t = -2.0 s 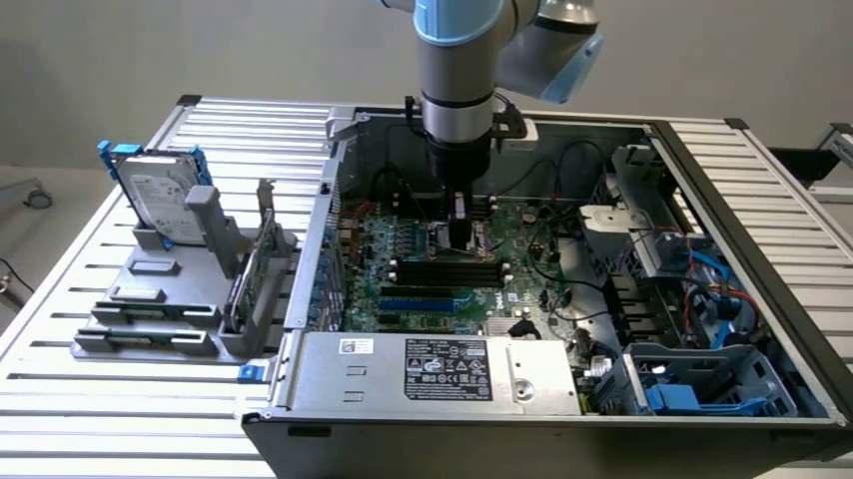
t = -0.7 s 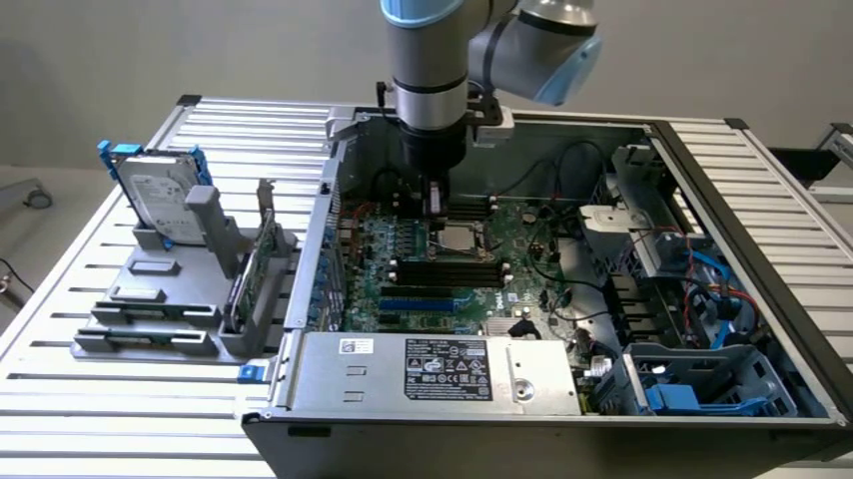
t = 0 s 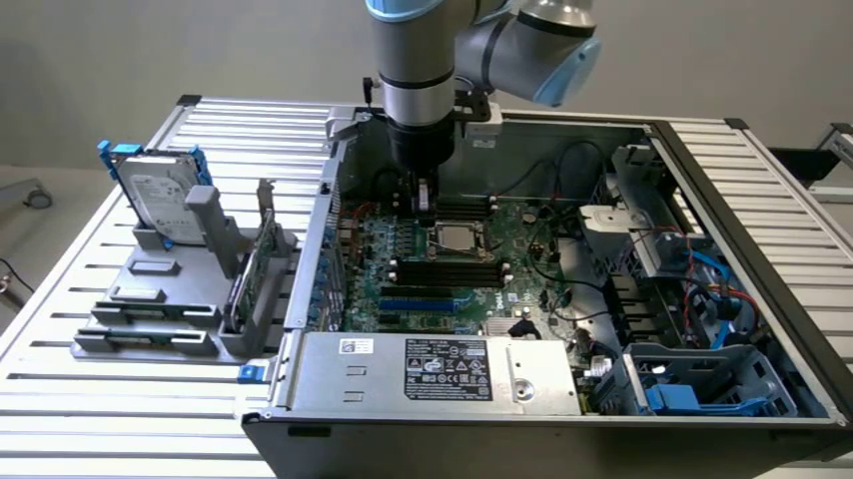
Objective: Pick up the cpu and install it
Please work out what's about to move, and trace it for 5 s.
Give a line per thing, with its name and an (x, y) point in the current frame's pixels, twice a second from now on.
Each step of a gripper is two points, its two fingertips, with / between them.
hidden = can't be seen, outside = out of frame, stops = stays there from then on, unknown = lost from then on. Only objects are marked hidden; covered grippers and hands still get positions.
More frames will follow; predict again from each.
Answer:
gripper: (428, 225)/(428, 225) (428, 225)/(428, 225) (428, 225)/(428, 225) (429, 223)/(429, 222) (439, 215)/(439, 215) (454, 215)/(454, 215) (471, 215)/(471, 215) (488, 214)/(488, 214) (506, 211)/(506, 211) (524, 209)/(524, 209) (535, 209)/(535, 209)

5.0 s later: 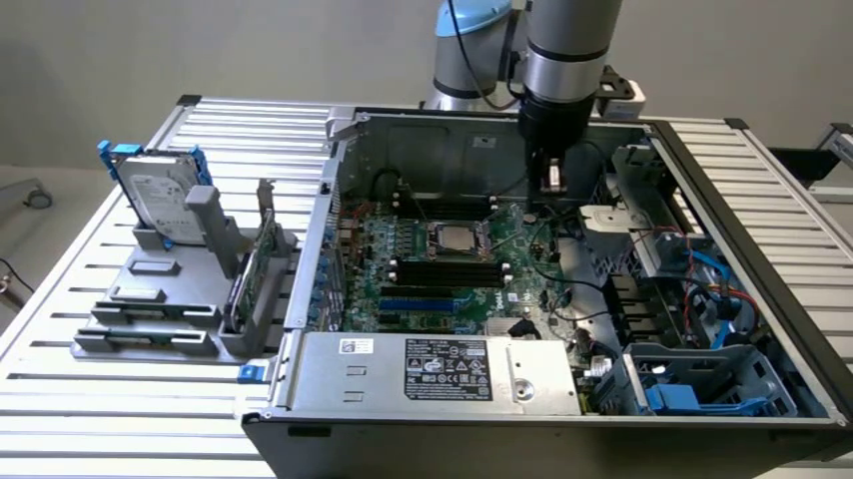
metal CPU socket retention frame: (504, 228) (504, 228) (503, 227) (500, 225) (493, 223) (486, 222) (478, 222) (473, 224) (468, 226) (464, 229) (462, 231)
gripper: (535, 209)/(535, 209) (536, 214)/(536, 213) (533, 217)/(533, 217) (523, 218)/(523, 217) (514, 217)/(513, 217) (501, 217)/(501, 216) (488, 216)/(488, 216) (475, 216)/(475, 216) (463, 216)/(463, 216) (451, 216)/(451, 216) (445, 219)/(445, 219)

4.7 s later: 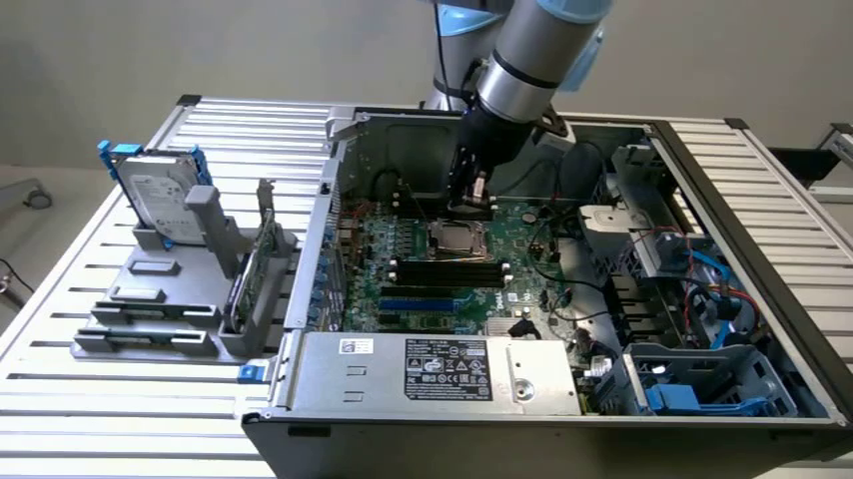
gripper: (448, 217)/(448, 217) (442, 220)/(442, 220) (438, 222)/(438, 222) (435, 225)/(435, 225) (434, 229)/(434, 229) (434, 232)/(434, 231) (433, 233)/(433, 233) (433, 235)/(433, 235) (432, 235)/(432, 235) (430, 232)/(430, 232) (427, 229)/(427, 229)

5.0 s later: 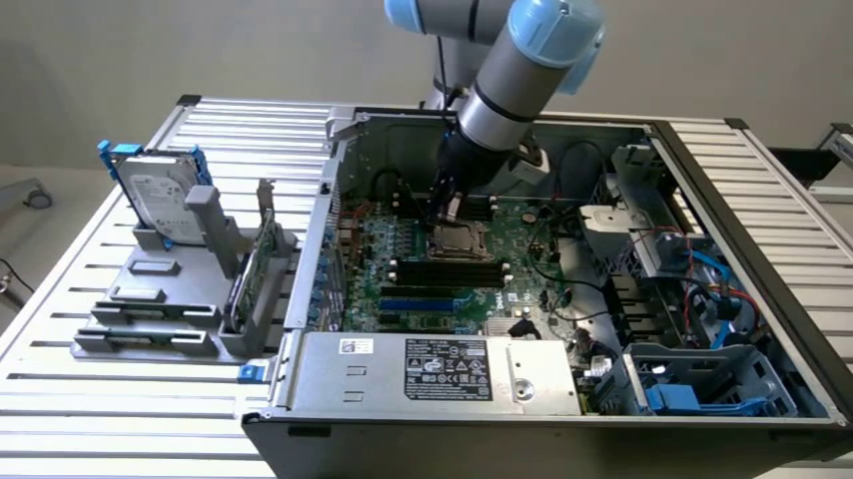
gripper: (427, 229)/(427, 229) (421, 227)/(421, 226) (415, 223)/(415, 223) (415, 222)/(415, 221) (415, 222)/(415, 221) (415, 222)/(415, 221) (415, 222)/(415, 221) (410, 221)/(410, 221) (405, 216)/(405, 216) (403, 212)/(403, 212) (402, 209)/(402, 209)

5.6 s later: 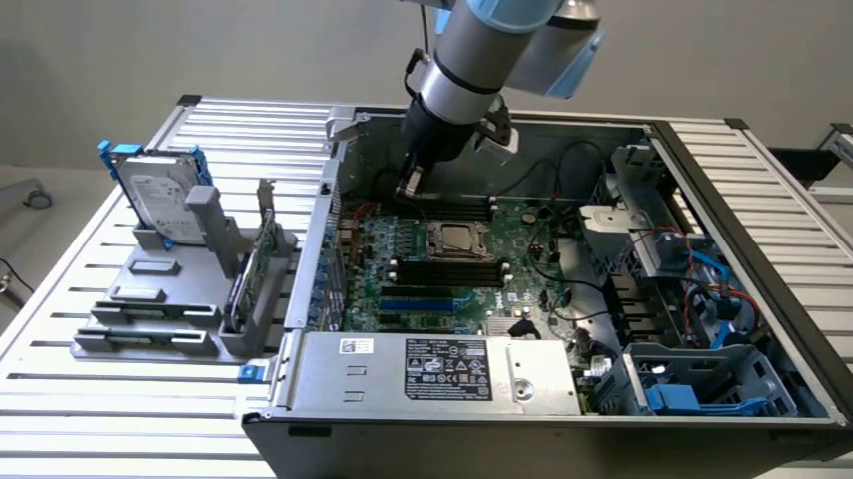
thin metal socket lever: (416, 202) (416, 202) (416, 202) (416, 202) (416, 202) (416, 202) (417, 202) (420, 201) (425, 201) (431, 201) (441, 204)
gripper: (397, 205)/(397, 205) (391, 204)/(391, 203) (390, 203)/(390, 202) (391, 200)/(391, 200) (392, 197)/(392, 196) (394, 195)/(394, 195) (396, 195)/(397, 194) (401, 194)/(401, 194) (408, 194)/(408, 193) (416, 194)/(416, 193) (423, 194)/(423, 194)

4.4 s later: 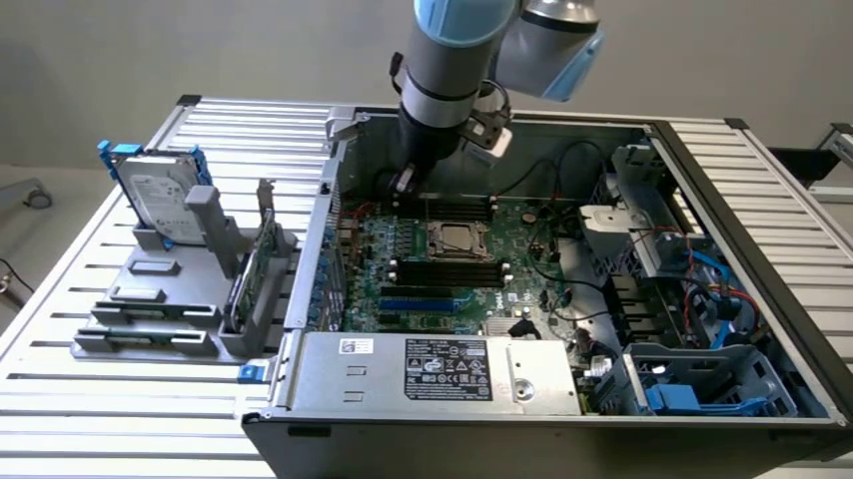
thin metal socket lever: (429, 201) (439, 203) (446, 205) stops
gripper: (414, 194)/(414, 193) (422, 194)/(422, 194) (429, 194)/(429, 194) (432, 197)/(432, 196) (433, 201)/(433, 201) (434, 205)/(434, 204) (433, 209)/(433, 209) stops

